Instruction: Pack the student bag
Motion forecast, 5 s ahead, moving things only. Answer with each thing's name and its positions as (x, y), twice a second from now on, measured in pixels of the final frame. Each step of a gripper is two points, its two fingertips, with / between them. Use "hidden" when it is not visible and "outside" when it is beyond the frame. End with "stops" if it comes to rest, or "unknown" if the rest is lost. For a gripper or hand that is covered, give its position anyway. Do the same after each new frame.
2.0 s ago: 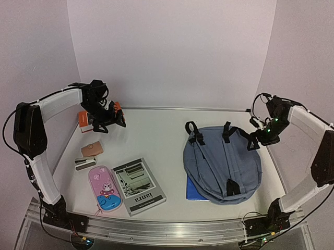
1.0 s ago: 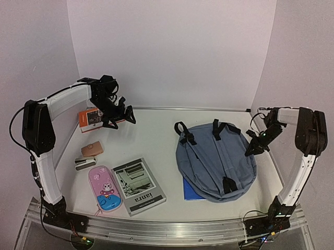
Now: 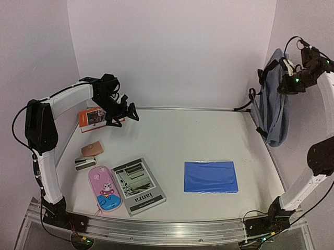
blue-gray backpack: (272, 100) (245, 135) (214, 138) (208, 137) (203, 136) (199, 137) (199, 144) stops
blue plastic folder: (210, 177) (210, 177) (203, 180) (196, 183) (192, 185) (192, 185) (193, 189) stops
robot's left gripper: (122, 126)/(139, 119) (122, 132)/(138, 125) (120, 132)/(137, 124) (121, 132)/(137, 123) (139, 137)/(155, 128) (163, 147)/(174, 140) (166, 154)/(172, 152) (153, 131)/(163, 124) stops
robot's right gripper: (273, 88)/(273, 88) (231, 129)/(231, 129) (187, 133)/(187, 133) (192, 99)/(196, 112) (224, 119)/(235, 124) (220, 145)/(227, 150) (220, 153)/(229, 157) (219, 127)/(228, 126) (179, 137)/(186, 135) (175, 142)/(181, 141) (176, 141)/(181, 140)

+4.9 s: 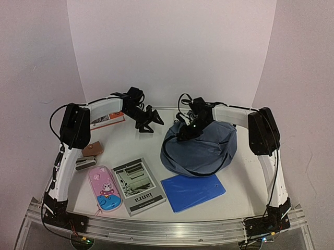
blue-gray backpack: (199, 145) (199, 145) (202, 148) (204, 151) (201, 145) (196, 137) (193, 137) (192, 136) (190, 135) (185, 131) (185, 131)
blue plastic folder: (193, 190) (193, 190) (197, 192) (201, 194) stops
robot's left gripper: (154, 131)/(164, 123) (154, 131)/(164, 123) (157, 127)/(167, 119) (172, 141)/(180, 134) (177, 135)/(177, 135) (166, 128)/(166, 128) (155, 130)/(162, 120) (160, 143)/(170, 135) (161, 140)/(161, 140) (150, 133)/(150, 133) (148, 132)/(156, 125)
robot's right gripper: (176, 142)/(181, 140) (176, 141)/(176, 141) (179, 140)/(179, 140) (178, 143)/(178, 143) (180, 144)/(180, 144) (187, 159)/(187, 159) (178, 151)/(178, 151) (173, 147)/(173, 147) (180, 156)/(180, 156) (198, 157)/(198, 157) (174, 157)/(174, 157)

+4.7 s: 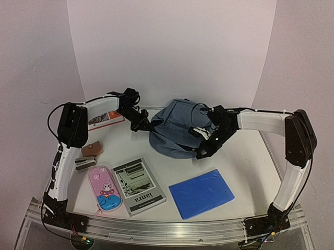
blue-gray backpack: (183, 129) (186, 132) (188, 134) (191, 136) stops
robot's left gripper: (153, 130)/(153, 130) (143, 135)/(153, 127) (152, 149)/(166, 142) (156, 148)/(156, 148) (149, 144)/(149, 144) (152, 142)/(152, 142) (154, 148)/(154, 148) (154, 150)/(154, 150) (154, 150)/(154, 150) (155, 150)/(155, 150) (153, 154)/(153, 154)
robot's right gripper: (194, 159)/(194, 159) (169, 157)/(169, 157) (166, 156)/(166, 156) (177, 161)/(177, 161) (203, 151)/(203, 151) (217, 150)/(217, 150) (208, 141)/(214, 139) (161, 145)/(169, 140) (157, 155)/(166, 149) (161, 153)/(161, 153) (177, 129)/(177, 129)

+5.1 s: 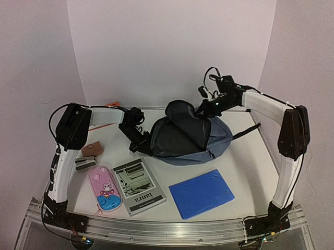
blue-gray backpack: (190, 136) (196, 140) (201, 142) (205, 141) (206, 141) stops
robot's left gripper: (152, 154)/(152, 154) (153, 154)/(153, 154) (154, 153)/(158, 151) (143, 144)/(154, 138) (139, 139)/(150, 132) (114, 131)/(127, 120) (79, 123)/(90, 112) (87, 114)/(99, 114) (88, 117)/(96, 125) (90, 122)/(92, 126) (93, 122)/(93, 123)
robot's right gripper: (192, 117)/(192, 117) (224, 135)/(224, 135) (217, 136)/(224, 140) (219, 129)/(231, 134) (211, 115)/(219, 115) (212, 139)/(222, 138) (212, 131)/(223, 131) (213, 127)/(224, 127) stops

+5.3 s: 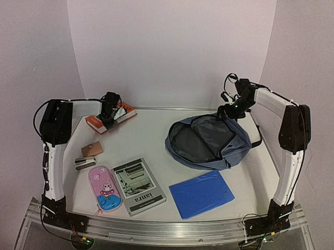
blue-gray backpack: (208, 142) (209, 141) (210, 141) (210, 141) (210, 141) (210, 141) (211, 142) (213, 141) (216, 141) stops
orange Good Morning book: (111, 117) (145, 124) (154, 129) (151, 130) (151, 130) (151, 130) (152, 131) (155, 130) (158, 127) stops
robot's left gripper: (108, 122)/(109, 123) (146, 131)/(146, 131) (159, 129)/(166, 134) (122, 115)/(133, 112) (121, 123)/(131, 117) (132, 129)/(140, 123) (135, 138)/(143, 130) (138, 139)/(144, 131) (144, 134)/(146, 126) (145, 131)/(146, 128) (146, 136)/(146, 136)
robot's right gripper: (212, 119)/(225, 119) (206, 109)/(217, 112) (192, 109)/(203, 114) (168, 121)/(179, 124) (155, 132)/(166, 135) (157, 137)/(166, 139) (161, 138)/(168, 140) (163, 138)/(167, 140) (168, 136)/(169, 136) stops

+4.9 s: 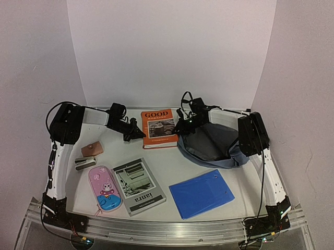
orange Good Morning book: (159, 129) (157, 127) (149, 143) (146, 142) (146, 131) (148, 119) (153, 114) (164, 125) (170, 134) (168, 141) (167, 145)
robot's left gripper: (146, 136)/(146, 136) (143, 129)/(143, 129) (130, 143)/(130, 143) (128, 142)/(128, 142) (128, 134)/(128, 134) (129, 123)/(129, 123) (130, 117)/(130, 114) (115, 112)/(122, 98) (128, 110)/(133, 102) (139, 118)/(141, 114) (134, 121)/(134, 117)
robot's right gripper: (170, 135)/(170, 136) (168, 132)/(179, 136) (168, 134)/(178, 140) (162, 147)/(171, 158) (175, 125)/(183, 137) (166, 119)/(172, 133) (161, 117)/(162, 122) (176, 132)/(177, 134) (191, 136)/(191, 135) (189, 146)/(188, 144) (188, 149)/(187, 147)

